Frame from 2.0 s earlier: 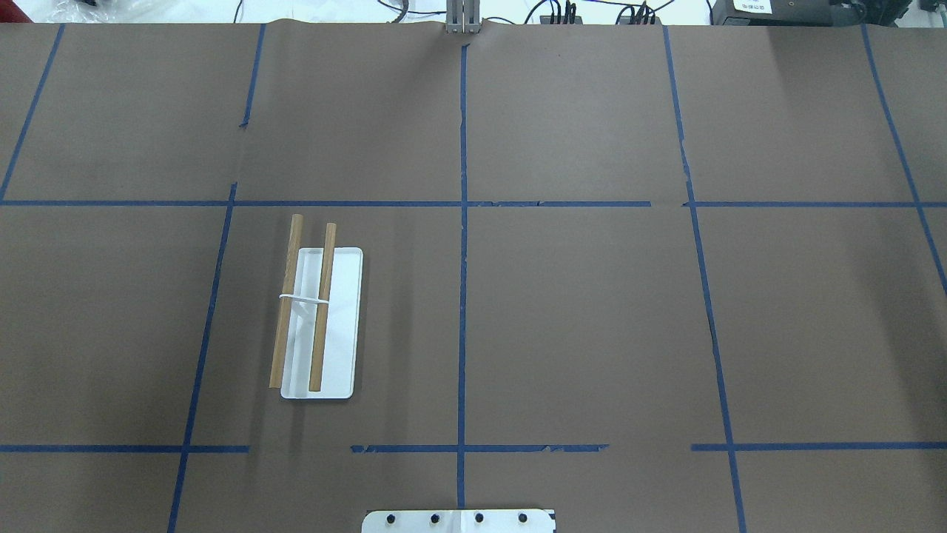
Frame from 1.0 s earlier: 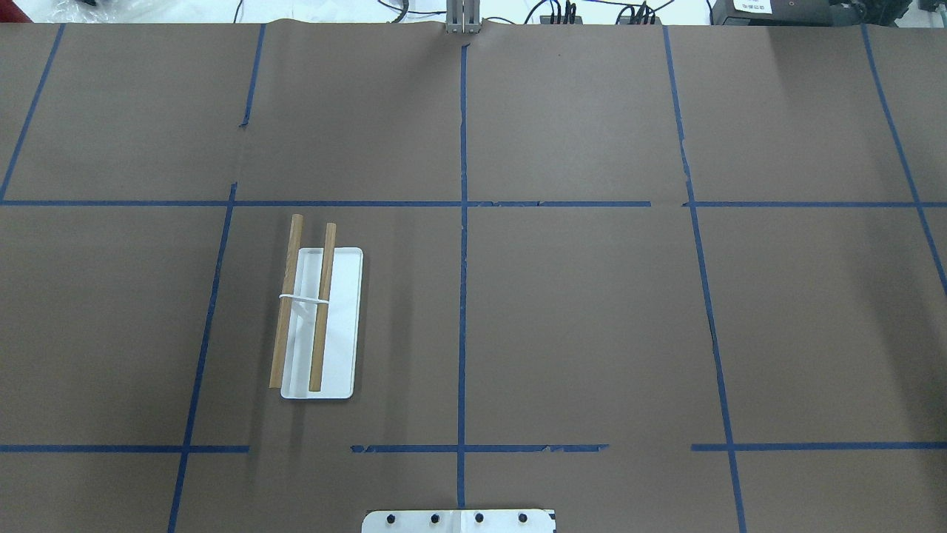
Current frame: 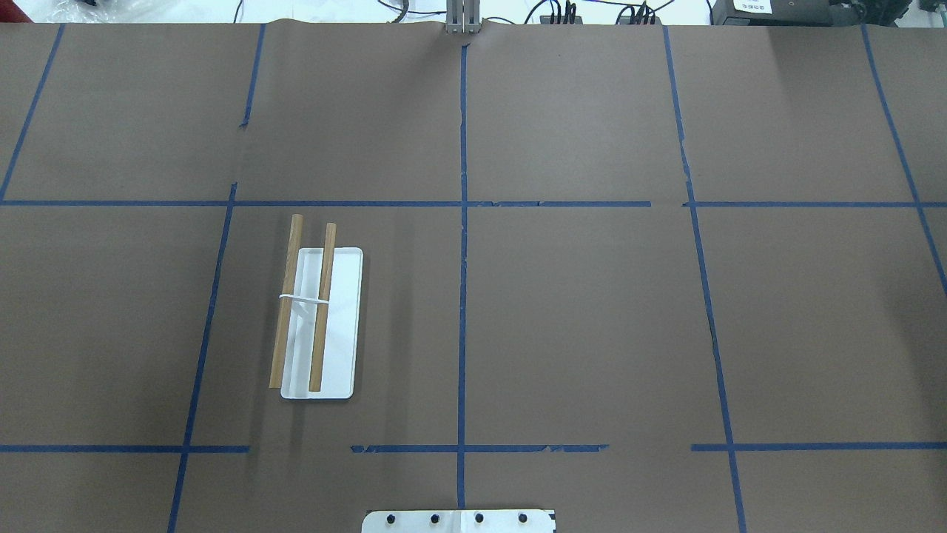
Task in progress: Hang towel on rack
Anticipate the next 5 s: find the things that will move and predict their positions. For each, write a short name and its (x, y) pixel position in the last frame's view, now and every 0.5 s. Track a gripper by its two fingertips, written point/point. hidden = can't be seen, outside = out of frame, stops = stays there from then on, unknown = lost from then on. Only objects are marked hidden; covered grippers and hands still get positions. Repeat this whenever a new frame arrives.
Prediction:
purple towel: hidden hidden hidden hidden hidden (929, 259) (869, 224) (748, 212) (602, 225) (502, 230) (482, 218)
robot's left gripper: outside outside outside outside outside outside outside outside/(28, 169) (154, 176)/(200, 143) (273, 200)/(318, 150) (359, 226)/(401, 174)
robot's right gripper: outside outside outside outside outside outside outside (745, 148)/(746, 149) (584, 177)/(585, 178) (520, 186)/(521, 186) (482, 163)/(483, 164)

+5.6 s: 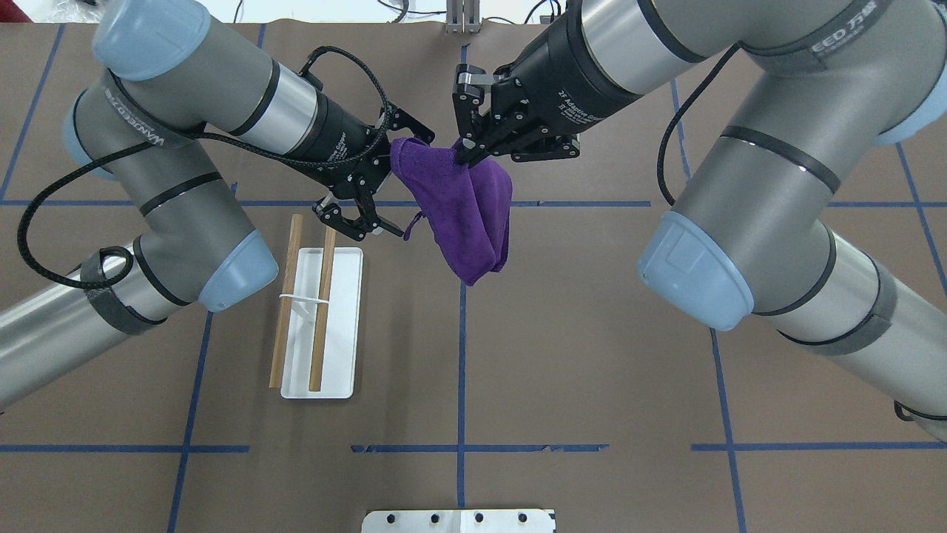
purple towel: (459, 204) (453, 201) (448, 197) (447, 201) (437, 220) (427, 231) (368, 252) (316, 268) (306, 266) stops
robot's left gripper: (401, 230)/(440, 176) (412, 230)/(447, 180) (423, 227)/(446, 194) (433, 210)/(434, 208) (432, 202)/(433, 201) (428, 197)/(429, 196) (358, 219)/(359, 217) (286, 244)/(287, 243) (260, 253)/(261, 252) (252, 265)/(270, 245) (226, 275)/(265, 233)
robot's right gripper: (462, 157)/(463, 158) (451, 152)/(453, 153) (445, 149)/(447, 149) (448, 153)/(449, 154) (473, 196)/(509, 209) (504, 205)/(568, 229) (526, 206)/(588, 230) (539, 201)/(600, 226) (542, 199)/(604, 225) (545, 200)/(607, 225) (561, 192)/(621, 219)

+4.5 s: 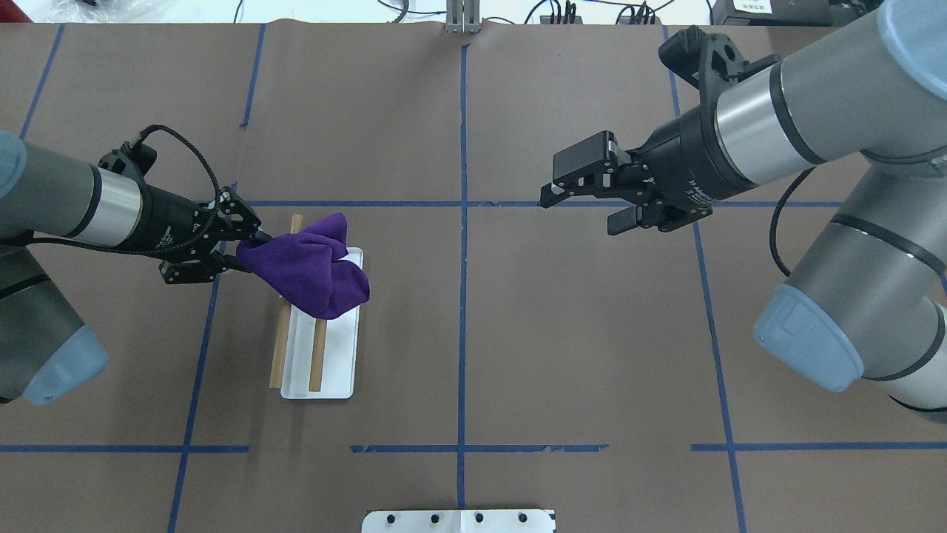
robot's left gripper: (254, 264)/(269, 247) (228, 275)/(266, 232) (202, 271)/(243, 234) (113, 239)/(157, 212) outside/(40, 211) outside outside outside outside outside outside
robot's right gripper: (545, 200)/(606, 225) (560, 193)/(620, 219) (587, 175)/(646, 204) (732, 183)/(787, 206) (921, 220)/outside outside outside outside outside stops

